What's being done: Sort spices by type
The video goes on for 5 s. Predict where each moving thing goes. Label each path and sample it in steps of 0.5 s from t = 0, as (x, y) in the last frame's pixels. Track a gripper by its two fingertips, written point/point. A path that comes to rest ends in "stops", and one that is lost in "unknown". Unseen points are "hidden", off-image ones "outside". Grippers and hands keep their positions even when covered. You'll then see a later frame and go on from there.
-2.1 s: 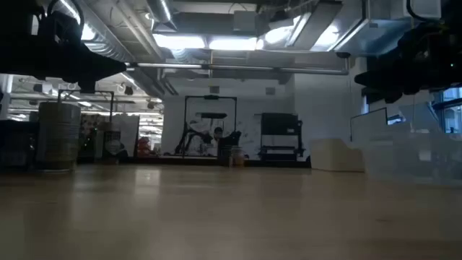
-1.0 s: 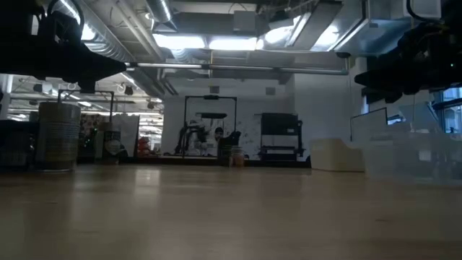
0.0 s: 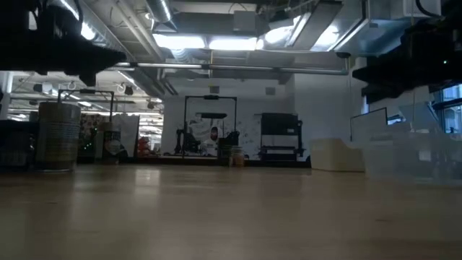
robot's left gripper: (125, 57)/(125, 57) outside (151, 16)/(151, 16) (147, 35)/(147, 32) (135, 50)/(138, 44) (94, 81)/(97, 79) (74, 101)/(70, 99) (71, 102)/(69, 99) (67, 105)/(65, 104) (66, 105)/(64, 104) (66, 110)/(64, 111)

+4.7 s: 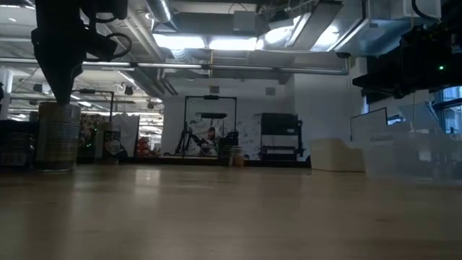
brown spice jar with gold lid: (58, 136) (59, 136) (74, 137) (84, 137) (86, 137) (86, 137) (86, 137) (87, 137) (88, 137) (144, 114) (207, 122)
robot's left gripper: (66, 107)/(64, 106) (67, 112)/(64, 114) (78, 110)/(79, 109) (105, 96)/(107, 92) (102, 96)/(103, 91) (92, 105)/(91, 103) (89, 117)/(90, 117) (90, 116)/(95, 117) (88, 132)/(93, 132) (146, 110)/(153, 102) (214, 116)/(222, 112)
robot's right gripper: (353, 84)/(353, 85) (353, 84)/(353, 85) (353, 83)/(353, 84) (353, 82)/(353, 82) (353, 82)/(353, 82) (353, 82)/(353, 83) (353, 83)/(353, 83) (353, 83)/(353, 83) (353, 83)/(353, 83) (353, 80)/(353, 81) (352, 75)/(352, 75)

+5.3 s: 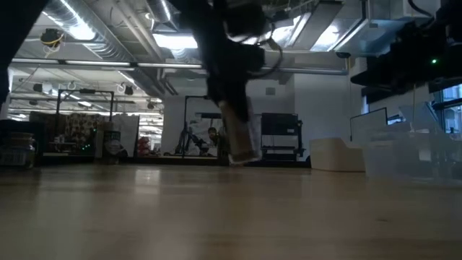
brown spice jar with gold lid: (240, 131) (253, 142) (255, 142) (255, 142) (255, 142) (255, 142) (255, 142) (255, 142) (258, 136) (267, 118) (288, 96)
robot's left gripper: (240, 125)/(246, 122) (250, 132)/(258, 130) (235, 101)/(239, 95) (202, 106)/(207, 103) (203, 122)/(210, 120) (210, 116)/(218, 112) (215, 114)/(223, 110) (221, 128)/(230, 126) (225, 127)/(234, 126) stops
robot's right gripper: (351, 82)/(351, 82) (349, 79)/(349, 79) (348, 74)/(348, 74) (340, 63)/(340, 69) (298, 70)/(299, 81) (267, 88)/(267, 98) (256, 88)/(254, 100) (249, 109)/(248, 117) (247, 117)/(247, 123) (248, 117)/(248, 122) (284, 79)/(288, 78)

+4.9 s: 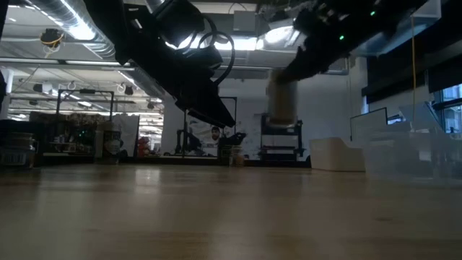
brown spice jar with gold lid: (282, 97) (323, 96) (339, 121) (349, 139) (352, 146) stops
robot's left gripper: (225, 127)/(234, 126) (225, 127)/(234, 126) (225, 127)/(234, 126) (226, 126)/(234, 126) (226, 126)/(234, 126) (226, 126)/(234, 126) (225, 127)/(235, 125) (204, 109)/(216, 109) (160, 95)/(175, 94) (129, 85)/(146, 90) (116, 101)/(133, 111)
robot's right gripper: (277, 82)/(280, 83) (315, 87)/(323, 83) (330, 112)/(342, 109) (336, 127)/(350, 123) (336, 138)/(350, 135) (336, 128)/(353, 124) (321, 95)/(335, 99) (302, 80)/(309, 88) (298, 90)/(304, 96) (293, 98)/(300, 103) (293, 98)/(299, 103)

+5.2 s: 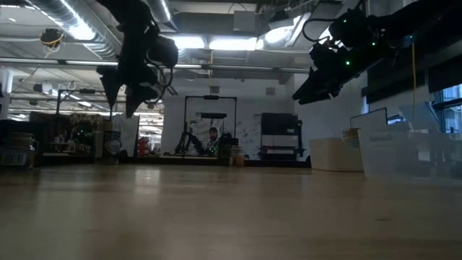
dark spice jar with round logo: (108, 143) (108, 143) (107, 143) (107, 143) (111, 143) (116, 143) (116, 143) (114, 143) (113, 143) (119, 142) (156, 137)
robot's left gripper: (111, 106)/(127, 118) (106, 114)/(119, 126) (103, 120)/(116, 132) (105, 122)/(118, 134) (112, 125)/(124, 135) (118, 122)/(127, 132) (118, 112)/(127, 121) (115, 120)/(125, 127) (109, 133)/(120, 139) (113, 140)/(121, 144) (144, 136)/(153, 137)
robot's right gripper: (293, 98)/(300, 104) (294, 99)/(300, 105) (294, 100)/(301, 105) (294, 100)/(301, 105) (295, 102)/(302, 107) (295, 102)/(302, 107) (295, 102)/(302, 107) (295, 102)/(302, 107) (295, 102)/(302, 107) (295, 102)/(302, 107) (291, 89)/(292, 100)

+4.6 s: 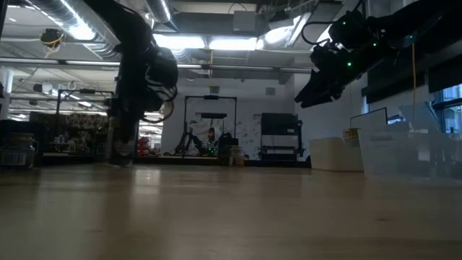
dark spice jar with round logo: (121, 142) (164, 136) (207, 138) (228, 142) (231, 143) (230, 143) (230, 143) (230, 143) (230, 143) (256, 128) (288, 108)
robot's left gripper: (118, 140)/(125, 144) (156, 133)/(165, 133) (206, 139)/(214, 137) (230, 143)/(236, 141) (221, 129)/(226, 127) (195, 109)/(195, 106) (192, 140)/(194, 139) (185, 150)/(188, 150) (189, 148)/(192, 147) stops
robot's right gripper: (295, 100)/(301, 107) (290, 88)/(291, 99) (292, 92)/(292, 101) (297, 100)/(298, 108) (296, 99)/(297, 107) (270, 79)/(268, 90) (234, 89)/(234, 100) (222, 115)/(227, 122) (220, 125)/(226, 132) (225, 118)/(227, 124) (269, 91)/(274, 87)

